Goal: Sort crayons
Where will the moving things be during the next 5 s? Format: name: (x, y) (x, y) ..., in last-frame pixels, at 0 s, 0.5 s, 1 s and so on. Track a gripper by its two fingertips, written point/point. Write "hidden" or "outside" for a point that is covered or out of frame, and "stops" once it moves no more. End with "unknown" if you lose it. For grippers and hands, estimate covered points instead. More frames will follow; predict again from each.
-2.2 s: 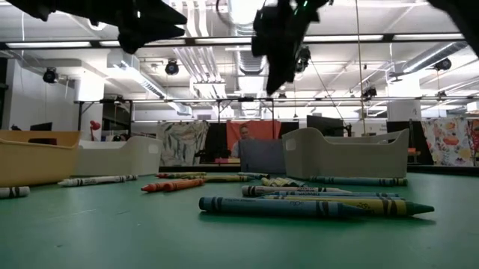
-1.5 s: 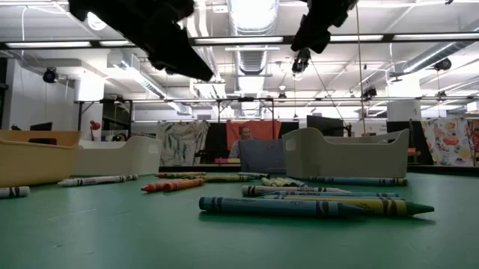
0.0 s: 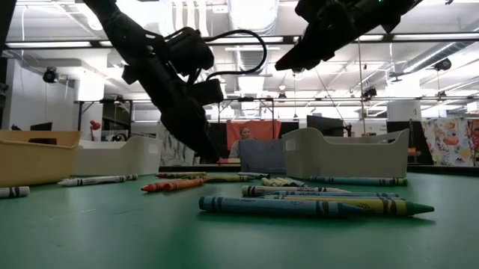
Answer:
yellow-green crayon: (196, 174) (196, 174) (196, 174) (196, 174) (209, 127) (218, 62) (228, 19) (241, 18) (249, 16) (253, 18) (254, 22)
robot's left gripper: (215, 159)/(214, 159) (214, 167)/(212, 167) (212, 177)/(211, 177) (211, 177)/(211, 177) (223, 140)/(223, 140) (225, 42)/(225, 42) (233, 7)/(233, 7) (247, 5)/(247, 5) (247, 11)/(247, 11) (250, 9)/(250, 9) (251, 14)/(251, 14)
robot's right gripper: (277, 65)/(276, 67) (278, 60)/(276, 63) (278, 59)/(276, 62) (278, 59)/(276, 63) (280, 53)/(278, 57) (270, 31)/(268, 36) (272, 5)/(271, 11) outside/(270, 5) outside/(265, 6) outside/(246, 7) (245, 6)/(245, 15)

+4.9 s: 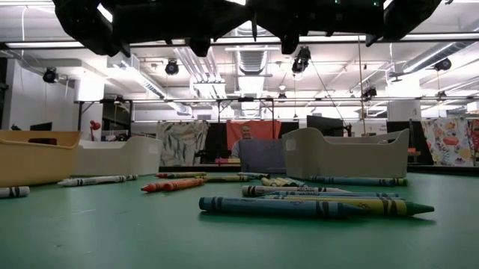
yellow-green crayon: (254, 21) (254, 26) (256, 31) (276, 57) (322, 122) hidden hidden hidden hidden hidden hidden
robot's left gripper: (250, 13)/(250, 13) (251, 18)/(251, 18) (251, 21)/(251, 21) (246, 25)/(248, 18) (242, 33)/(245, 25) (221, 29)/(223, 23) (220, 53)/(223, 44) (197, 97)/(202, 88) (185, 128)/(191, 123) (128, 151)/(134, 153) (114, 162)/(120, 165)
robot's right gripper: (245, 6)/(245, 15) (245, 5)/(245, 14) (245, 8)/(245, 10) (261, 45)/(262, 45) (313, 130)/(314, 130) (313, 134)/(315, 134) (304, 115)/(306, 117) (298, 83)/(299, 86) (293, 77)/(294, 80) (289, 69)/(290, 71) (289, 69)/(290, 71)

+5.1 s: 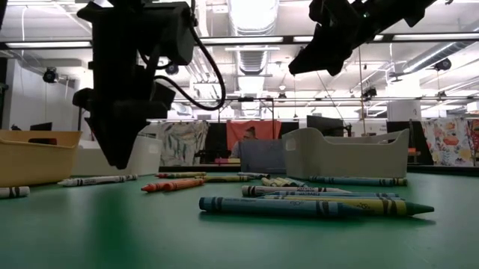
white crayon: (92, 181) (92, 181) (92, 181) (92, 181) (94, 180) (123, 159) (215, 48) (235, 24) (234, 30) (233, 34) (231, 37)
robot's left gripper: (114, 162)/(120, 165) (112, 169)/(118, 173) (116, 173)/(122, 176) (118, 178)/(124, 181) (126, 182)/(127, 182) (154, 154)/(154, 154) (238, 14)/(238, 14) outside (237, 7)/(237, 7) (237, 10)/(237, 10) (236, 11)/(237, 8)
robot's right gripper: (289, 69)/(290, 71) (289, 69)/(290, 72) (289, 69)/(290, 72) (289, 69)/(290, 72) (289, 69)/(290, 72) (290, 70)/(290, 73) (284, 60)/(284, 64) (261, 32)/(260, 37) (235, 25)/(235, 35) (232, 25)/(232, 27) (231, 28)/(231, 28)

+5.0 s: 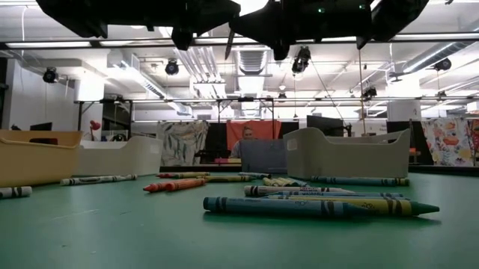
white crayon: (231, 37) (259, 78) (284, 130) (284, 140) hidden hidden hidden hidden hidden hidden hidden
robot's left gripper: (236, 11)/(237, 8) (214, 16)/(218, 11) (194, 41)/(199, 41) (191, 65)/(195, 66) (158, 96)/(163, 96) (146, 117)/(152, 114) (164, 104)/(170, 99) (191, 85)/(196, 80) (150, 102)/(156, 98) (176, 129)/(178, 126) (207, 139)/(208, 139)
robot's right gripper: (231, 28)/(231, 28) (264, 83)/(264, 83) (284, 128)/(284, 128) (277, 136)/(277, 136) (253, 126)/(254, 126) (248, 104)/(251, 107) (257, 78)/(260, 82) (293, 81)/(295, 86) (302, 88)/(303, 92) (302, 97)/(304, 101) (287, 92)/(289, 96)

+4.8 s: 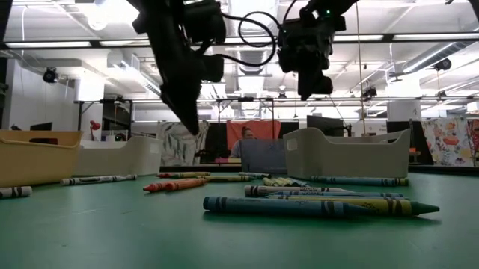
red crayon: (175, 175) (175, 175) (175, 175) (175, 175) (175, 175) (175, 175) (174, 175) (173, 175) (176, 161) (176, 119) (132, 116)
robot's left gripper: (195, 132)/(195, 132) (203, 143)/(204, 142) (201, 154)/(202, 154) (188, 165)/(192, 165) (187, 164)/(191, 164) (186, 170)/(190, 170) (185, 173)/(189, 174) (188, 174)/(189, 174) (191, 162)/(191, 162) (190, 111)/(190, 111) (137, 123)/(137, 123)
robot's right gripper: (300, 94)/(302, 98) (282, 91)/(284, 95) (275, 89)/(278, 93) (274, 89)/(277, 93) (271, 88)/(275, 92) (271, 88)/(274, 92) (270, 88)/(274, 92) (270, 87)/(273, 92) (270, 88)/(273, 92) (267, 87)/(270, 91) (262, 85)/(265, 89)

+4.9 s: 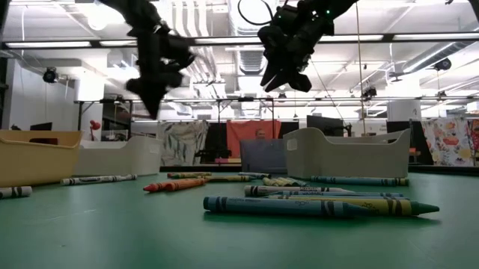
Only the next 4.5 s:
red crayon: (138, 117) (109, 116) (76, 113) (42, 109) (8, 104) (1, 106) hidden hidden hidden hidden
robot's left gripper: (149, 119)/(149, 119) (110, 127)/(111, 127) (116, 105)/(116, 105) (85, 69)/(85, 69) (6, 100)/(6, 100) (14, 107)/(19, 107) (50, 87)/(57, 85) (145, 44)/(147, 42) (175, 61)/(177, 59) (183, 27)/(184, 24)
robot's right gripper: (262, 85)/(266, 89) (260, 83)/(263, 88) (258, 82)/(261, 86) (258, 82)/(261, 86) (258, 82)/(261, 86) (258, 78)/(261, 82) (265, 66)/(267, 71) (287, 44)/(290, 52) (328, 64)/(328, 68) (367, 100)/(363, 105)

